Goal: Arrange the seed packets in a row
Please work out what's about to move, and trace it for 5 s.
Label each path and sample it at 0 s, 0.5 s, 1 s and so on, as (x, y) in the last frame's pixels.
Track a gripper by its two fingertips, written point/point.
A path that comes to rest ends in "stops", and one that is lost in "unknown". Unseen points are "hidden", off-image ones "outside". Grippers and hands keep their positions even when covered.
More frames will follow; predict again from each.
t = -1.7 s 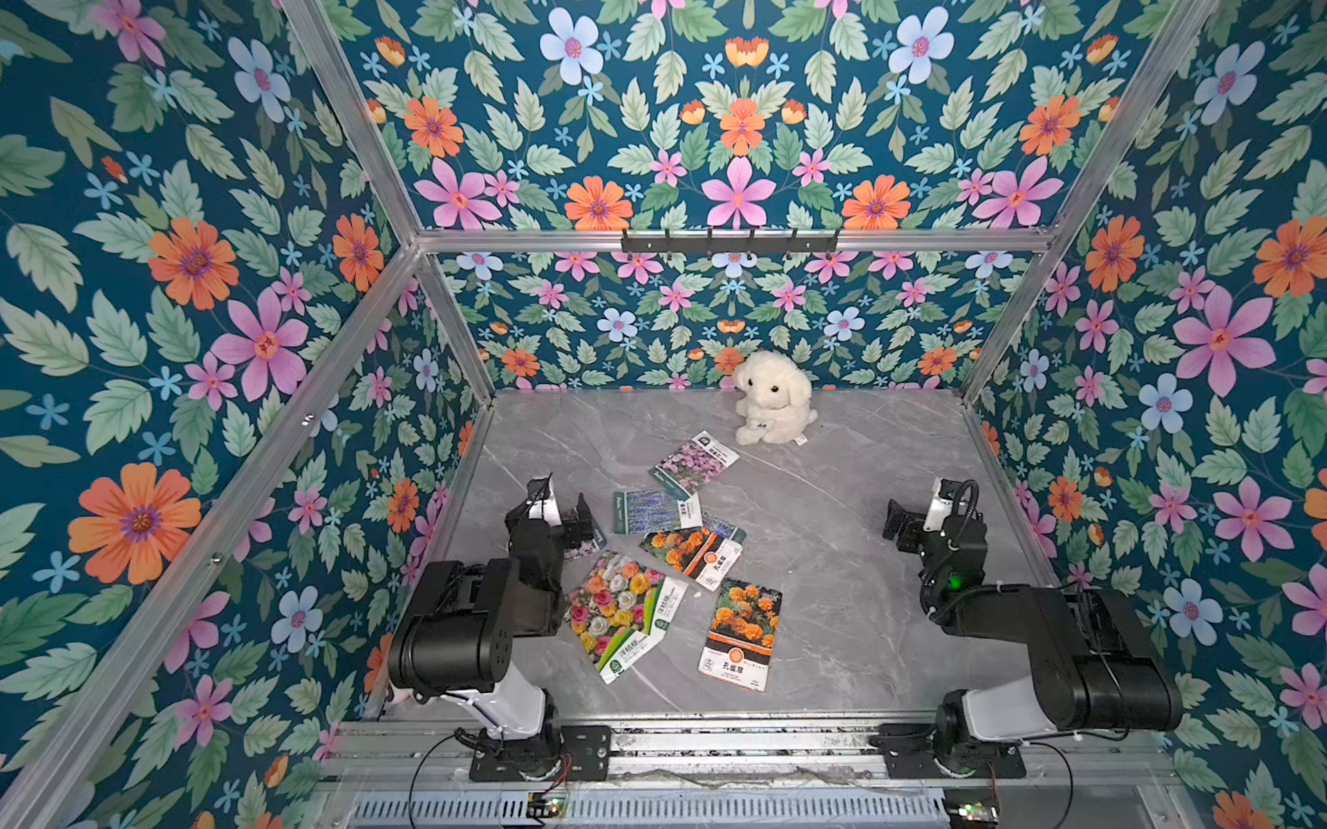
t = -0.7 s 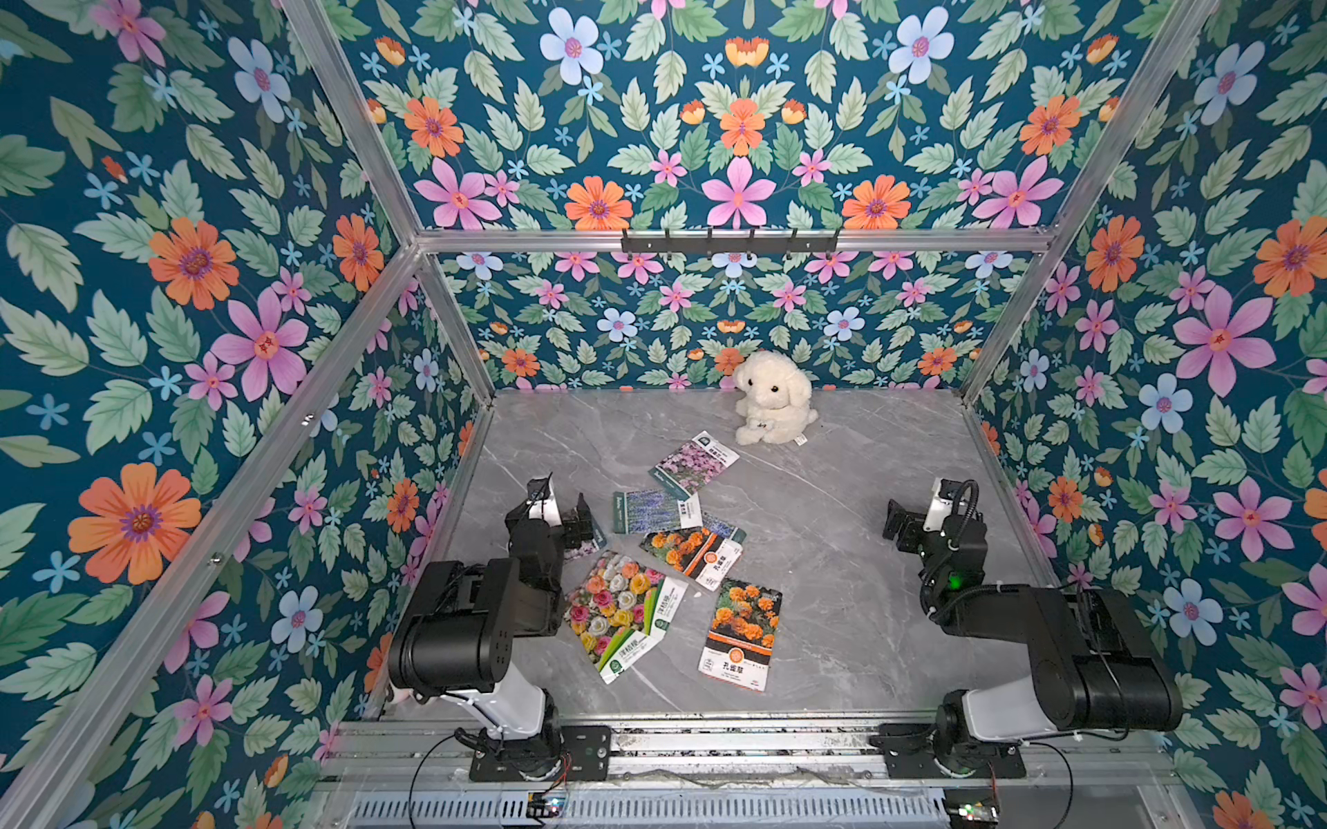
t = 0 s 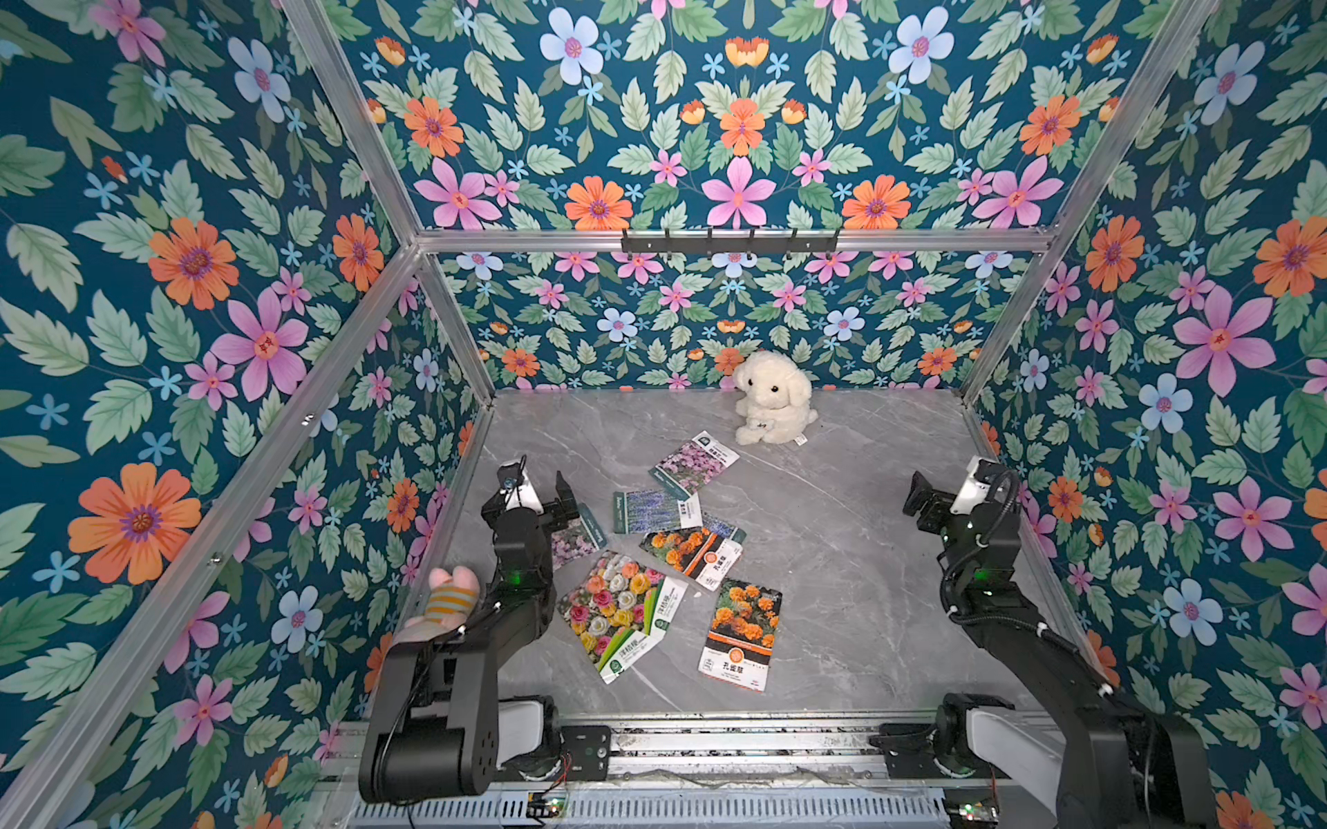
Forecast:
lavender seed packet: (657, 510) (657, 510) (657, 510) (657, 510) (657, 510) (657, 510) (654, 507) (663, 497) (678, 487) (712, 488) (739, 489)
robot's left gripper: (503, 488)/(555, 475) (529, 481)/(574, 459) (574, 542)/(606, 513) (588, 538)/(608, 515) (598, 534)/(610, 517) (611, 529)/(619, 517) (624, 507)/(624, 507) (602, 491)/(603, 491) (661, 470)/(661, 470) (706, 463)/(707, 463) (712, 464)/(713, 464)
robot's right gripper: (915, 475)/(967, 488) (909, 464)/(955, 486) (774, 491)/(815, 499) (693, 484)/(715, 488) (684, 500)/(699, 503) (682, 510)/(697, 514) (684, 508)/(701, 512) (728, 477)/(759, 488) (719, 454)/(752, 453) (740, 468)/(763, 469) (741, 468)/(756, 468)

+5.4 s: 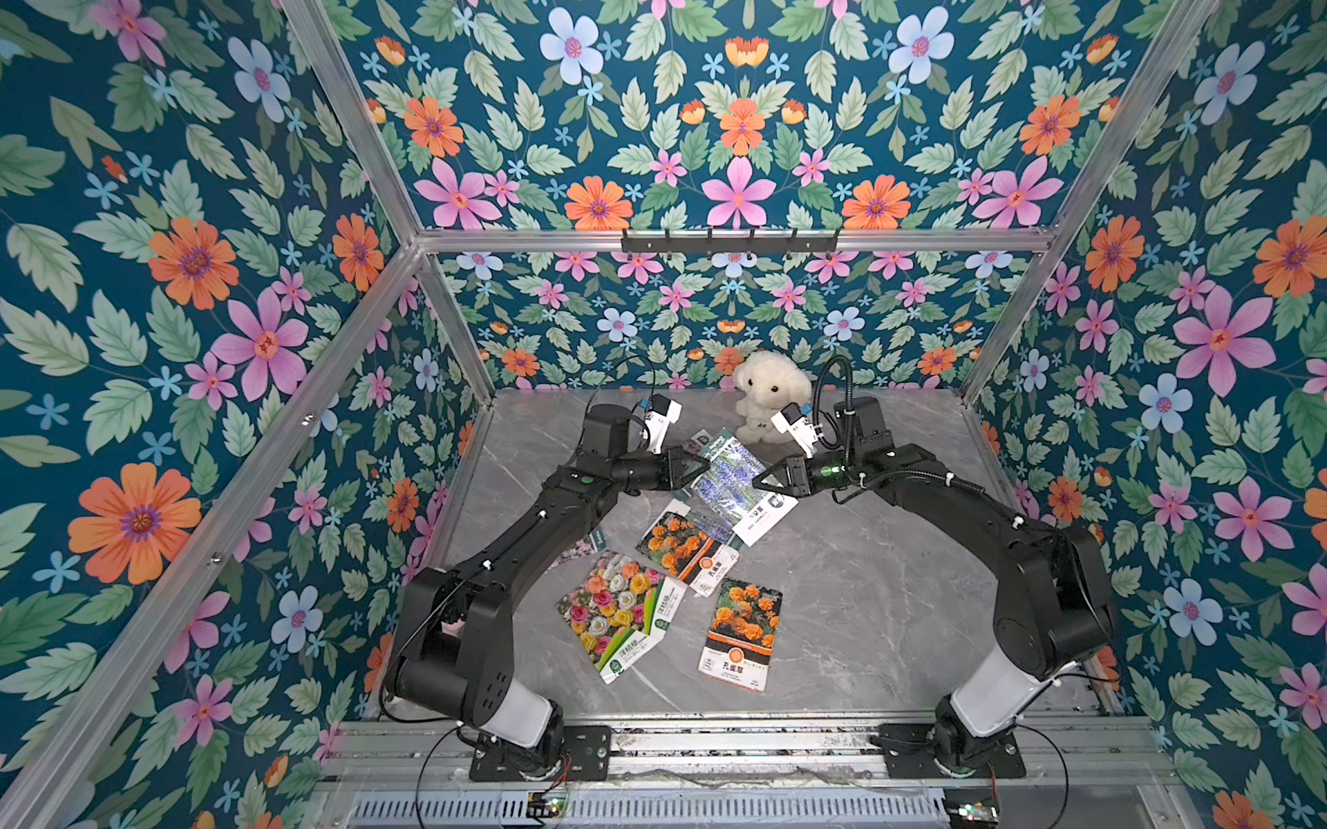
lavender seed packet: (740, 489) (790, 488) (858, 513) (871, 533) (871, 535) (877, 532) (899, 525) (920, 521) (919, 522) (926, 522) (948, 521)
robot's left gripper: (709, 463)/(709, 463) (656, 460)/(694, 456) (552, 457)/(604, 448) (539, 458)/(593, 448) (545, 462)/(597, 452) (548, 466)/(599, 456) (541, 452)/(594, 441) stops
robot's right gripper: (754, 481)/(756, 481) (796, 475)/(797, 475) (882, 514)/(883, 514) (893, 509)/(929, 529) (854, 522)/(897, 550) (846, 530)/(883, 551) (875, 524)/(915, 539) (910, 515)/(949, 530) (897, 509)/(932, 529) (885, 507)/(914, 530) (911, 501)/(940, 529)

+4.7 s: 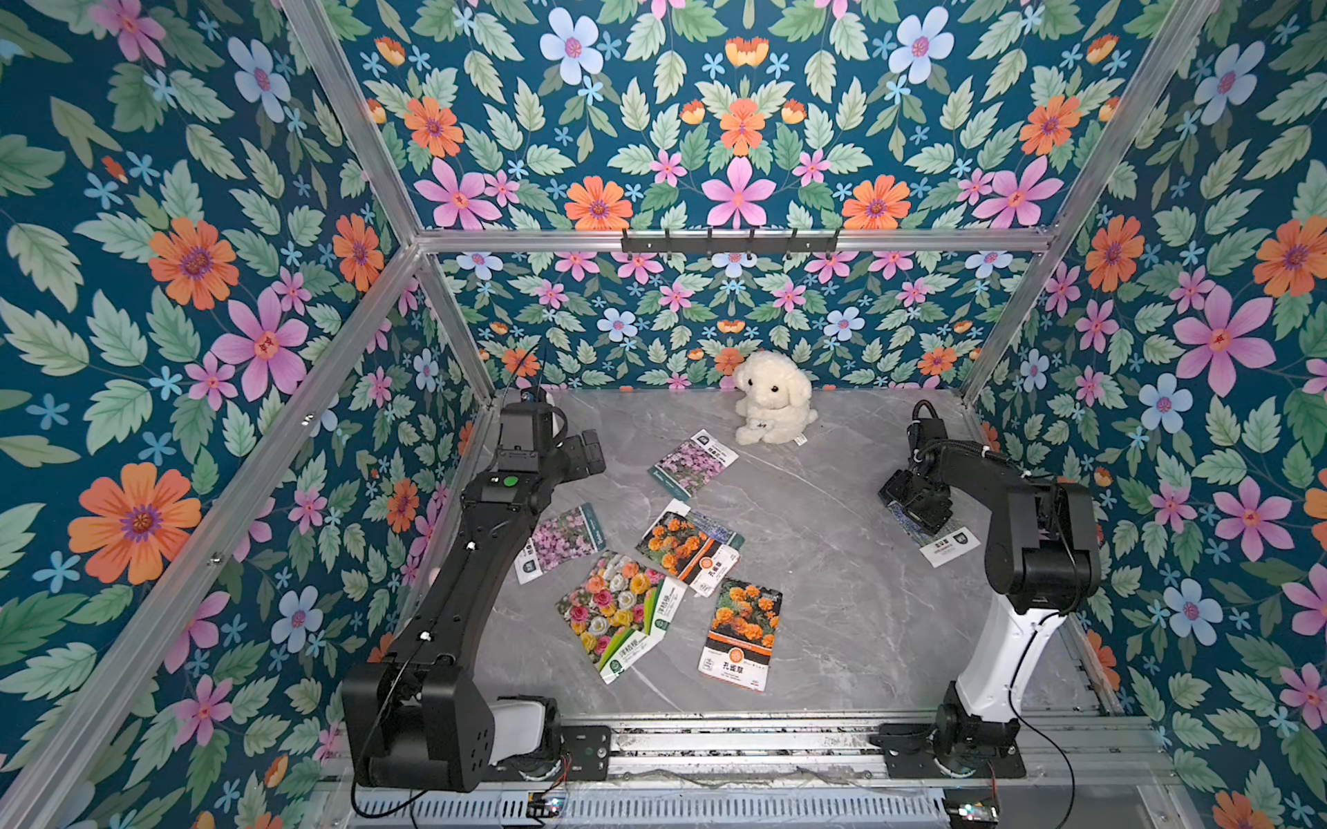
lavender seed packet: (931, 522) (960, 520) (966, 518) (966, 514) (887, 520) (878, 530) (869, 539) (863, 530) (863, 528) (853, 525) (834, 490)
robot's left gripper: (545, 455)/(596, 443) (542, 453)/(594, 441) (539, 453)/(592, 441) (538, 454)/(591, 442) (599, 466)/(640, 454) (738, 481)/(761, 476) (803, 509)/(818, 506) (821, 509)/(830, 507) (808, 505)/(822, 503) (817, 513)/(826, 511) (807, 494)/(807, 494)
robot's right gripper: (889, 505)/(921, 530) (926, 498)/(954, 527) (937, 495)/(962, 526) (934, 489)/(958, 520) (857, 510)/(887, 532) (879, 513)/(905, 537) (874, 517)/(900, 540) (862, 505)/(886, 524) (863, 504)/(887, 523) (851, 498)/(872, 516) (861, 486)/(884, 515)

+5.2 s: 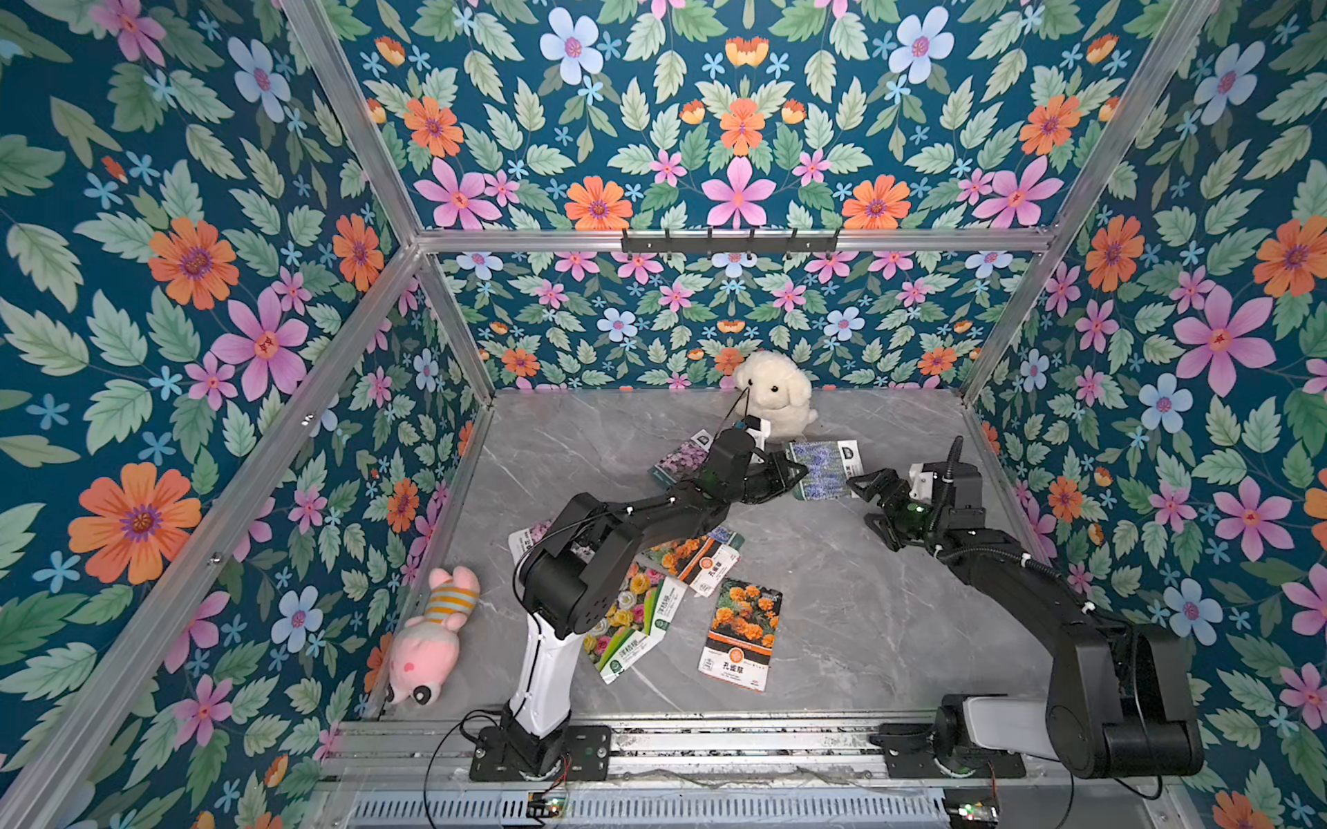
lavender seed packet: (825, 468) (822, 438) (833, 459) (861, 512) (881, 537) (886, 536) (907, 530) (941, 531) (952, 531) (960, 528) (968, 524)
robot's left gripper: (804, 469)/(805, 469) (799, 444)/(800, 443) (771, 459)/(779, 448) (679, 480)/(718, 468) (622, 469)/(669, 458) (607, 474)/(654, 462) (603, 473)/(649, 459) stops
robot's right gripper: (848, 481)/(864, 516) (836, 437)/(835, 455) (841, 436)/(841, 437) (875, 510)/(876, 510) (905, 509)/(941, 518) (839, 535)/(875, 548) (861, 540)/(889, 552) (905, 537)/(935, 548) (887, 529)/(919, 547) (894, 522)/(924, 542) (910, 516)/(936, 535)

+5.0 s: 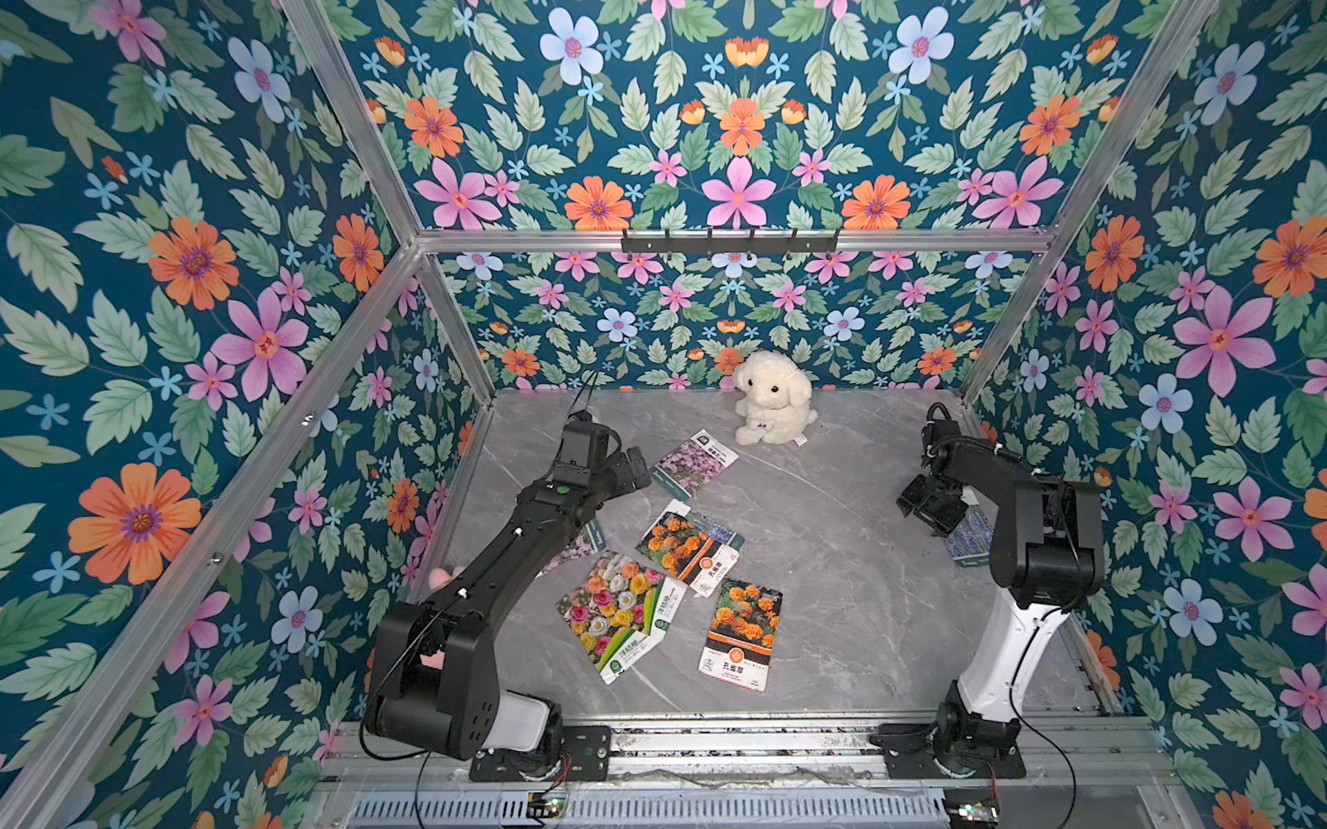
robot's left gripper: (596, 478)/(643, 462) (595, 479)/(642, 464) (596, 480)/(642, 464) (609, 493)/(651, 478) (673, 506)/(691, 498) (682, 512)/(693, 509) (682, 516)/(690, 514) (684, 516)/(689, 515) (685, 513)/(690, 512) (685, 514)/(690, 512) (681, 505)/(695, 502)
robot's right gripper: (910, 516)/(936, 535) (920, 509)/(943, 528) (926, 511)/(950, 530) (886, 486)/(914, 505) (774, 508)/(793, 521) (740, 530)/(756, 544) (731, 529)/(744, 541) (716, 521)/(725, 530) (716, 525)/(723, 532) (711, 527)/(718, 533) (722, 541)/(732, 548)

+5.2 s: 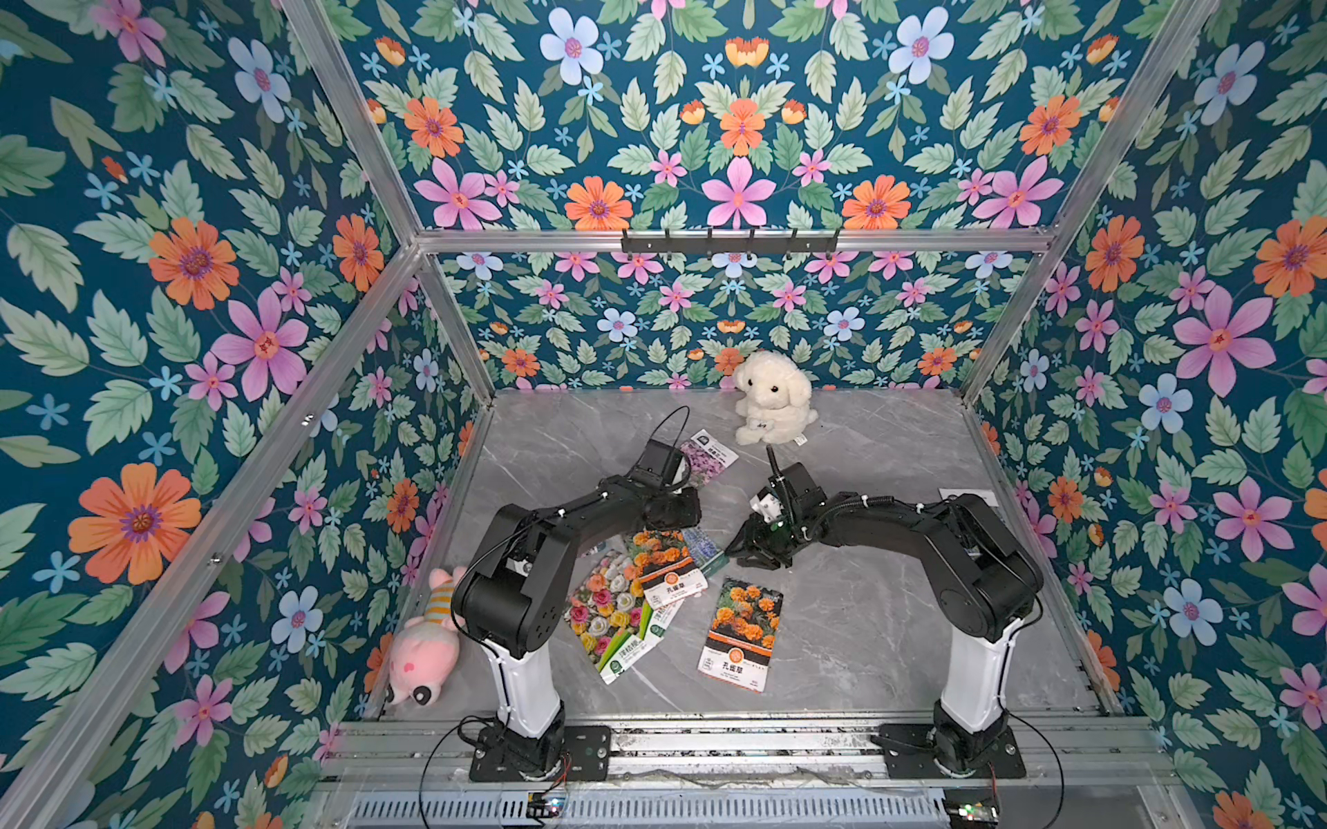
lavender seed packet: (682, 547) (680, 551) (681, 548) (682, 545) (784, 513) (863, 520) (877, 531) (875, 535) (881, 534) (902, 531) (921, 526)
robot's left gripper: (689, 516)/(700, 514) (697, 538)/(697, 537) (697, 537)/(698, 537) (700, 531)/(700, 530) (681, 481)/(712, 473) (640, 486)/(681, 476) (605, 488)/(651, 473) stops
robot's right gripper: (725, 552)/(738, 561) (714, 559)/(726, 570) (715, 535)/(724, 545) (723, 538)/(725, 541) (802, 498)/(803, 499) (906, 545)/(907, 546) (893, 541)/(927, 565) (851, 534)/(888, 552) (863, 540)/(897, 556) (887, 532)/(921, 553) (905, 526)/(938, 549)

